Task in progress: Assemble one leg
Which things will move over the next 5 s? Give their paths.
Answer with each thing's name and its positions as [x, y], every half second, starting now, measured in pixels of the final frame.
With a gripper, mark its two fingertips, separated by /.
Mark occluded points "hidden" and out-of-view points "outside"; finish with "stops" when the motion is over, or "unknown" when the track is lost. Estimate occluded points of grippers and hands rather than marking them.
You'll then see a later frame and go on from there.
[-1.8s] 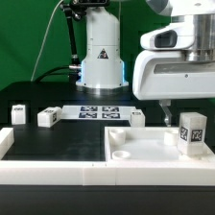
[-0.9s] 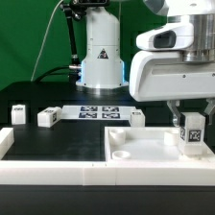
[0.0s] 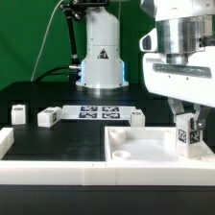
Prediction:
gripper: [183, 124]/[195, 128] [186, 123]/[198, 129] [174, 122]/[211, 128] [174, 124]/outside [167, 128]/[206, 124] [177, 127]/[195, 125] [180, 126]/[198, 127] [182, 126]/[195, 130] [188, 126]/[195, 131] [181, 123]/[206, 133] [176, 126]/outside

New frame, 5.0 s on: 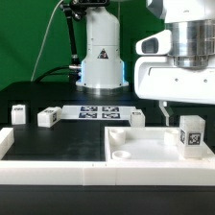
gripper: [176, 126]/outside [176, 125]/outside [186, 125]/[204, 126] [185, 125]/[203, 126] [189, 124]/[200, 128] [197, 123]/[199, 128] [195, 121]/[202, 132] [187, 120]/[213, 130] [174, 122]/[213, 127] [169, 127]/[210, 127] [178, 127]/[198, 127]

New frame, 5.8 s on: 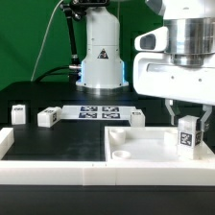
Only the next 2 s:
gripper: [182, 126]/[198, 129] [185, 125]/[194, 130] [189, 124]/[191, 130] [183, 122]/[198, 133] [176, 123]/[207, 132]

